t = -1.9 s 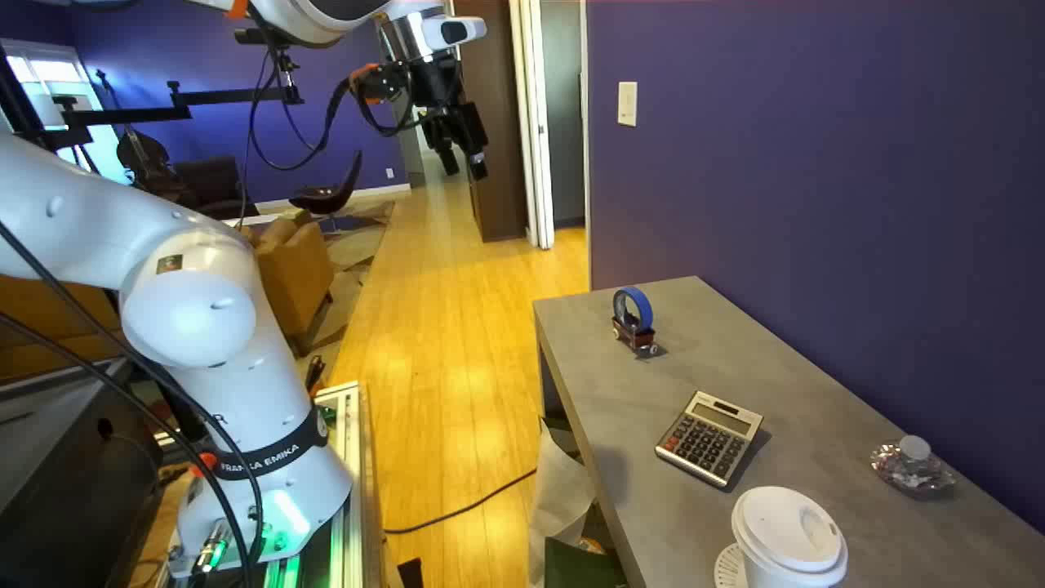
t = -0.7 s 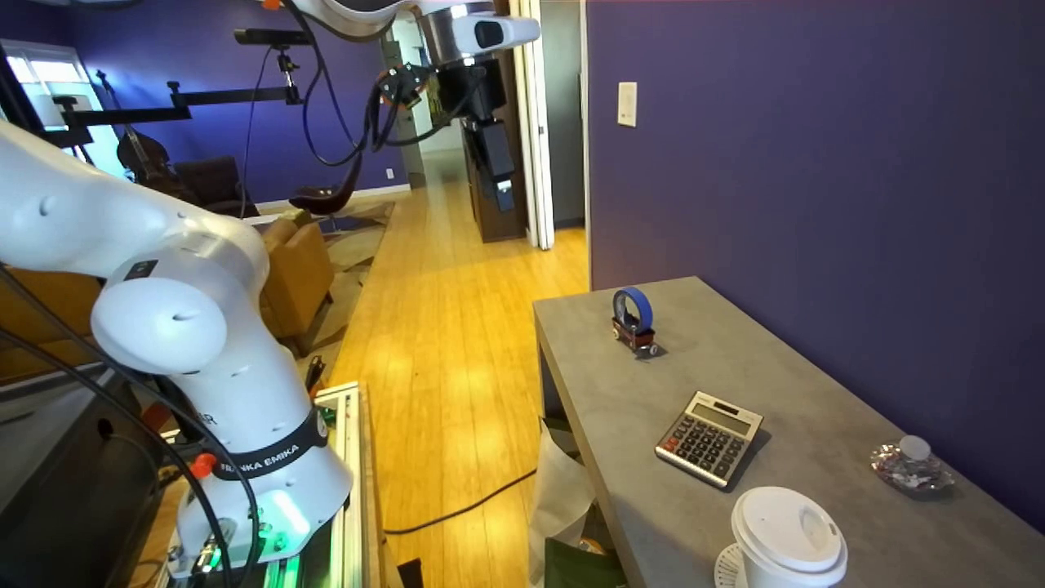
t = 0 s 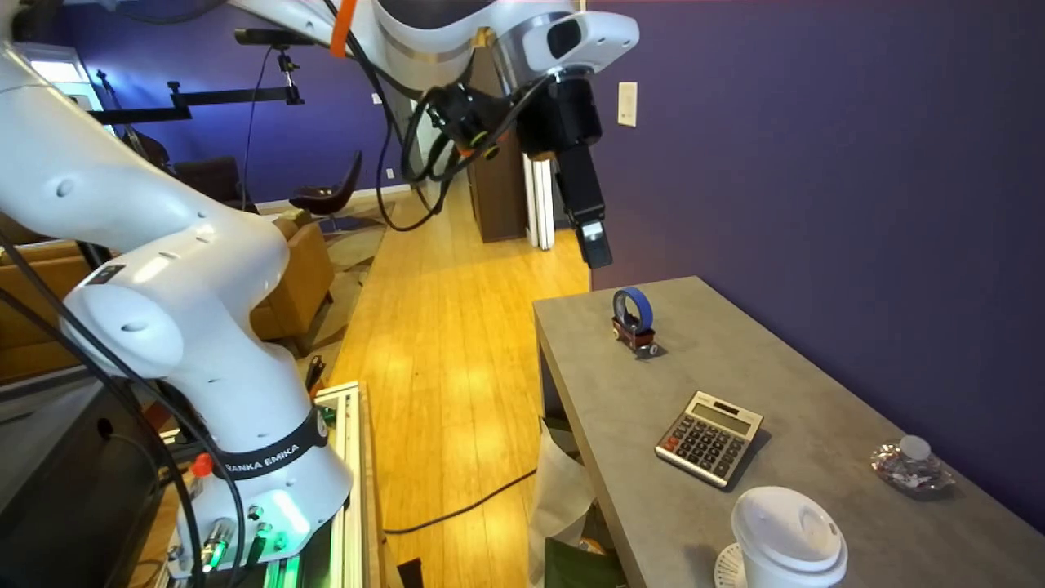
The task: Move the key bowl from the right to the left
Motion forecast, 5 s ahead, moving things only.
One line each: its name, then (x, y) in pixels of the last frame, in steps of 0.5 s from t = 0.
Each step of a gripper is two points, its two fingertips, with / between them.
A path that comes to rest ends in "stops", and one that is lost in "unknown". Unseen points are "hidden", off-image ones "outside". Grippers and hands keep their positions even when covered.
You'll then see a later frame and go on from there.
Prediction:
gripper: (605, 264)/(599, 260) (664, 272)/(652, 272) (708, 289)/(693, 288) (916, 409)/(851, 392) (1034, 538)/(946, 492) outside/(957, 490) outside/(989, 519) outside/(1020, 582) outside outside outside

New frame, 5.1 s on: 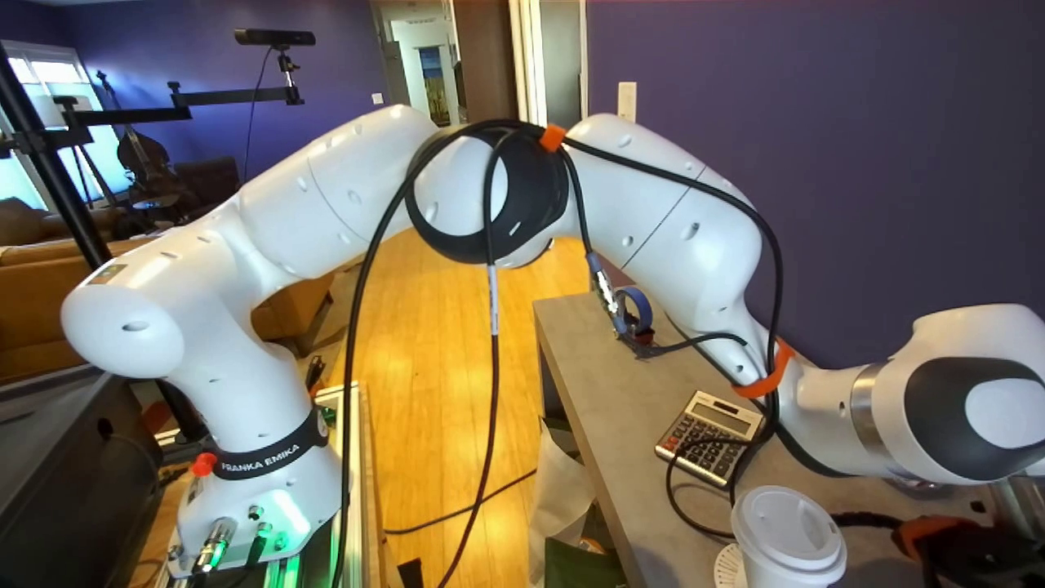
wooden key bowl: hidden hidden hidden hidden hidden (1032, 536) (996, 406) (911, 283) (826, 189) (833, 185) (816, 119)
blue-lensed sunglasses: hidden hidden hidden hidden hidden hidden (1012, 363) (913, 279) (798, 179) (805, 175) (794, 109)
gripper: outside outside outside outside outside outside (977, 351)/(968, 359) (805, 200)/(800, 209) (742, 172)/(739, 180) (745, 176)/(742, 183) (731, 112)/(728, 120)

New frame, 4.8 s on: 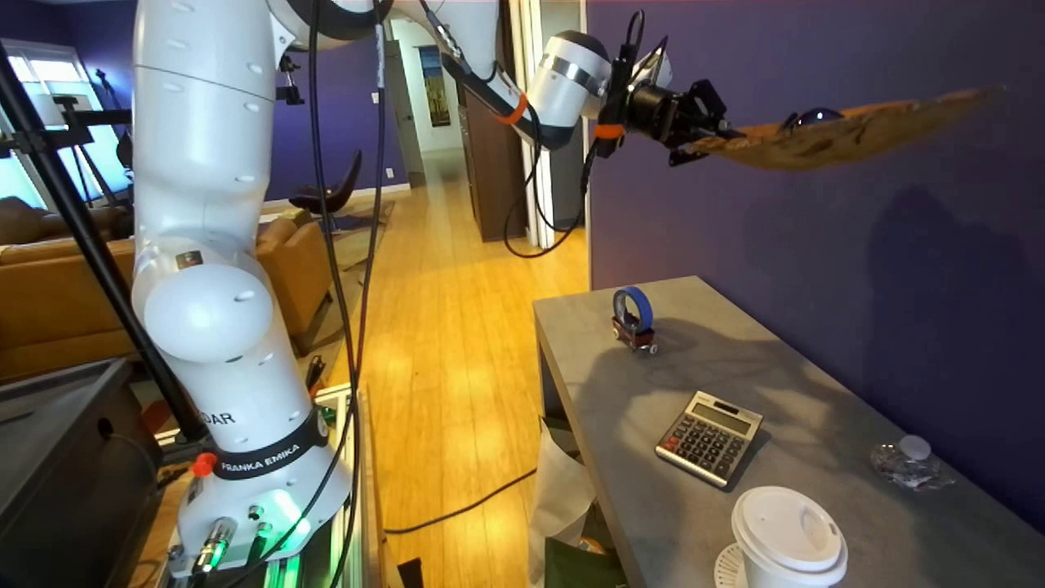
wooden key bowl: (833, 134) (791, 101) (758, 119) (731, 124) (730, 129) (720, 154) (701, 189) (688, 224) (675, 254) (667, 273) (671, 287)
blue-lensed sunglasses: (812, 122) (769, 93) (736, 111) (715, 115) (714, 118) (703, 144) (689, 183) (679, 221) (668, 252) (660, 271) (663, 284)
gripper: (743, 136)/(741, 144) (704, 109)/(702, 116) (680, 119)/(677, 125) (666, 123)/(664, 129) (667, 123)/(664, 129) (658, 145)/(655, 150) (644, 177)/(641, 181) (642, 205)/(640, 209) (629, 232)/(626, 235) (626, 248)/(623, 251) (627, 261)/(624, 264)

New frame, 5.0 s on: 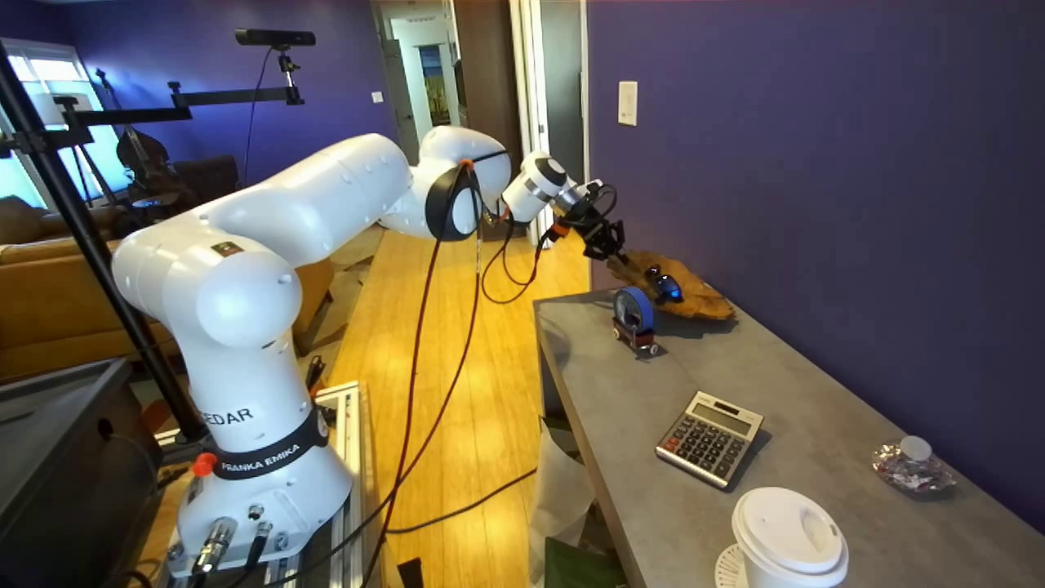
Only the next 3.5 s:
gripper: (627, 261)/(624, 264) (631, 265)/(627, 268) (638, 264)/(621, 279) (645, 253)/(622, 276) (650, 251)/(628, 273) (651, 256)/(629, 277) (650, 245)/(628, 265) (646, 226)/(622, 242)

